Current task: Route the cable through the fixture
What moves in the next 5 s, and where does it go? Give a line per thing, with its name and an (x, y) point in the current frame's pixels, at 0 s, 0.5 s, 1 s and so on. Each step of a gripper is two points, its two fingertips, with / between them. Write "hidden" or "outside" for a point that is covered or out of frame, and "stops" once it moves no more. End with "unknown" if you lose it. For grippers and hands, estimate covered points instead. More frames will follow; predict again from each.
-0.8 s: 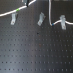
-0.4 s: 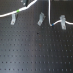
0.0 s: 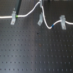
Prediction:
white cable: (38, 17) (38, 17) (38, 17) (38, 17) (37, 17) (37, 17) (36, 17) (37, 18) (37, 18) (38, 18) (38, 18)
robot gripper: (41, 8)/(42, 7) (40, 11)/(41, 10) (39, 12)/(40, 11) (39, 13)/(40, 12) (38, 13)/(39, 12) (36, 13)/(37, 12) (35, 14)/(36, 13) (35, 14)/(36, 13) (37, 13)/(39, 12) (39, 12)/(40, 11) (40, 11)/(41, 10)

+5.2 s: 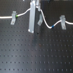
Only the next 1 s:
robot gripper: (39, 11)/(40, 10) (39, 13)/(40, 12) (38, 16)/(39, 14)

